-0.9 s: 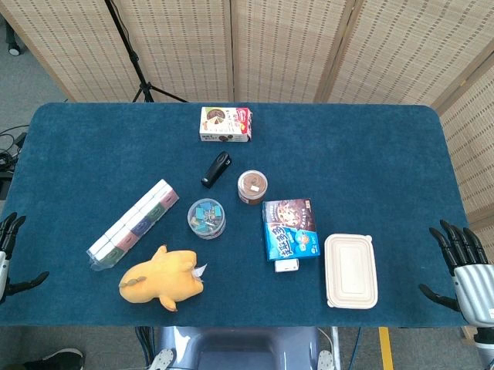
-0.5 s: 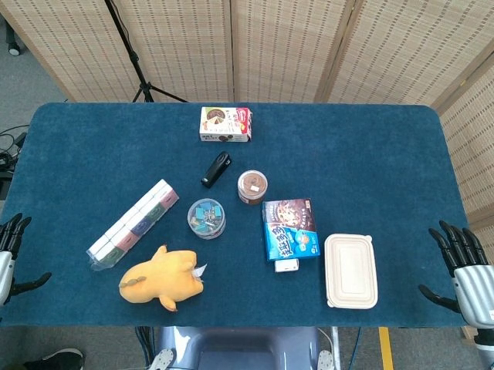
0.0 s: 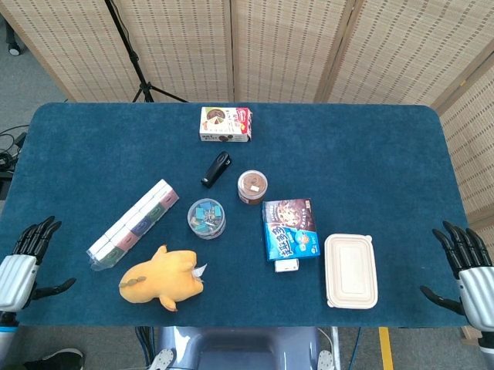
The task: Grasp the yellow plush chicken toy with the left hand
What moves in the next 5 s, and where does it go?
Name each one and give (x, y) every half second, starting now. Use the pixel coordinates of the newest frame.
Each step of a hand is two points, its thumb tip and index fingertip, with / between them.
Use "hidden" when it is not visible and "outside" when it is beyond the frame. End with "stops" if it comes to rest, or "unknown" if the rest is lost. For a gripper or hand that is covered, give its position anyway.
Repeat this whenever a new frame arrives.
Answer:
left robot hand: (75, 279)/(61, 222) (129, 290)/(115, 232) (180, 286)/(167, 234) (196, 284)/(184, 234) (214, 284)/(206, 234) (229, 287)/(225, 234) (224, 291)/(224, 235) (192, 295)/(193, 240) (188, 291)/(187, 240) (209, 287)/(210, 237) (223, 293)/(228, 239)
right robot hand: (421, 287)/(433, 230) (423, 288)/(437, 230) (426, 288)/(441, 230) (429, 288)/(445, 229) (422, 289)/(434, 231) (419, 290)/(430, 232) (416, 291)/(427, 234) stops

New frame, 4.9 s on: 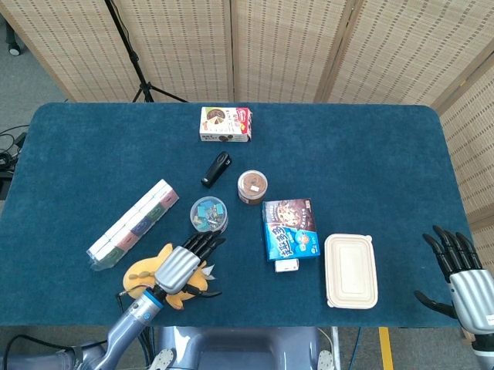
left robot hand: (222, 292)/(225, 239) (228, 294)/(235, 239) (203, 301)/(211, 242) (195, 301)/(200, 246) (192, 301)/(195, 249) (207, 301)/(212, 248) (216, 298)/(222, 244) (202, 299)/(210, 242) (185, 299)/(191, 245) (206, 302)/(213, 250) (225, 305)/(233, 251)

